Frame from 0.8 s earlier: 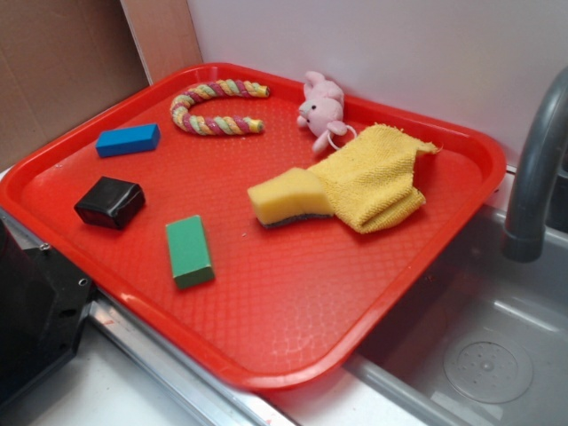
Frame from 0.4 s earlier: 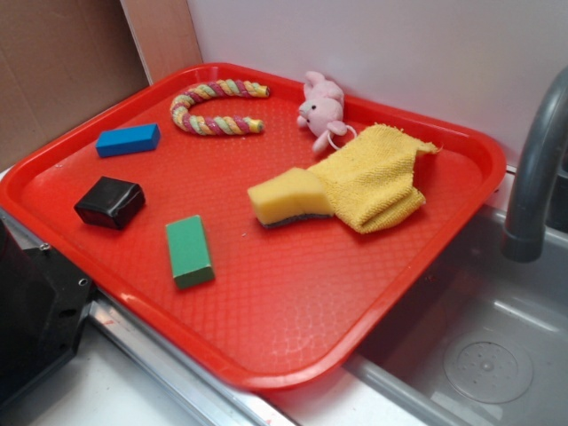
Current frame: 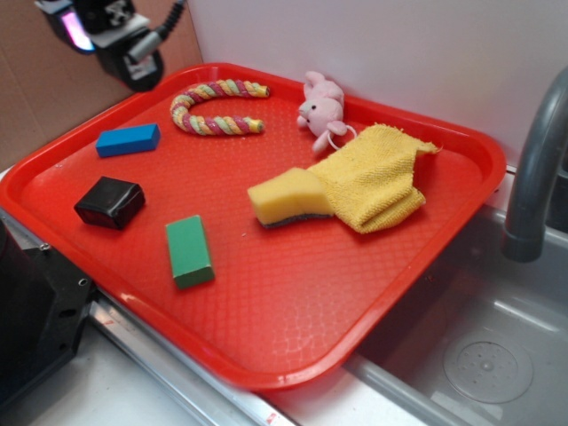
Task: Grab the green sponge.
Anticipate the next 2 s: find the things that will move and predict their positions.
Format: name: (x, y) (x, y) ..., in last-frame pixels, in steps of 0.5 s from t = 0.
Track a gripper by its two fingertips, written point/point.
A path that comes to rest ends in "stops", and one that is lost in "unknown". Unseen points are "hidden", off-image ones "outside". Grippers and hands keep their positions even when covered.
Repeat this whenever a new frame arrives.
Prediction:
yellow sponge with green scouring pad: (290, 198) (290, 198) (273, 183) (231, 145) (189, 107)
black robot gripper: (145, 87)/(117, 70) (246, 152)/(221, 133) (291, 181)/(268, 160) (252, 156)/(230, 134) (212, 130)/(191, 108)

